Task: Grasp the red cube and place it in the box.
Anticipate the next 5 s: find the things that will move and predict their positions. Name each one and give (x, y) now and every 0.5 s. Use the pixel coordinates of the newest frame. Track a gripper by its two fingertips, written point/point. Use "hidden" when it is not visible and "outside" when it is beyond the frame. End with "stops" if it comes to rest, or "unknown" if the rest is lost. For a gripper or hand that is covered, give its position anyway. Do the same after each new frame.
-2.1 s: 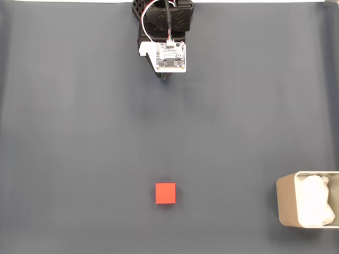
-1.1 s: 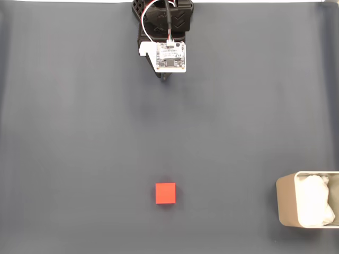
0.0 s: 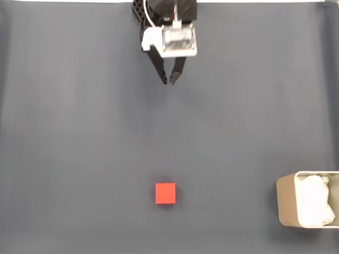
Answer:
black robot gripper: (165, 84)/(172, 85) (169, 89)/(176, 89) (165, 107)/(173, 108) (162, 118)/(187, 120) (160, 129)/(204, 131) (157, 147)/(209, 147) (153, 162)/(204, 163) (151, 173)/(200, 174) (152, 178)/(200, 180) (152, 185)/(201, 187) (153, 189)/(200, 190)

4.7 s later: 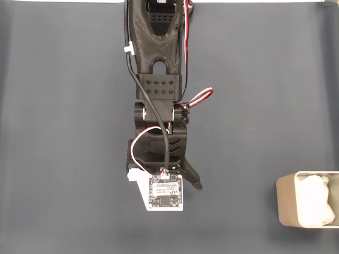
red cube: hidden hidden hidden hidden hidden hidden hidden hidden (201, 214) (236, 207) (281, 190)
black robot gripper: (153, 188)/(201, 190) (153, 189)/(200, 191) (154, 190)/(201, 191) (156, 191)/(203, 192) (156, 192)/(183, 192) (156, 193)/(176, 193) (157, 194)/(177, 193) (160, 203)/(182, 202) (181, 214)/(207, 211) (220, 213)/(249, 205) (265, 197)/(295, 185)

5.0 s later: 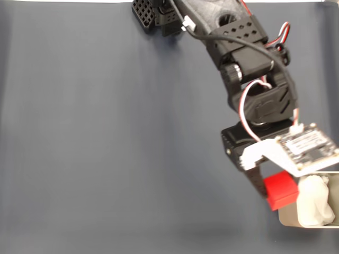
red cube: (281, 190) (296, 192) (312, 193) (327, 194) (329, 194) (328, 196) (327, 197) (323, 201) (312, 206) (309, 202) (309, 202)
black robot gripper: (265, 197)/(295, 185) (281, 199)/(309, 186) (298, 201)/(324, 186) (314, 204)/(338, 186) (316, 204)/(338, 187) (315, 206)/(338, 189) (314, 207)/(338, 189) (315, 207)/(338, 186) (316, 209)/(338, 177) (318, 210)/(338, 175) (313, 212)/(332, 180)

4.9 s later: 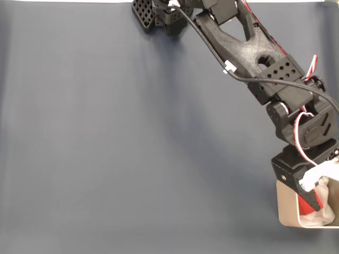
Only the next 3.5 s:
black robot gripper: (318, 210)/(338, 176) (293, 218)/(308, 198) (268, 226)/(278, 220) (226, 188)/(233, 188) (172, 119)/(178, 119) (161, 98)/(167, 99) (160, 89)/(167, 90) (160, 80)/(167, 82)

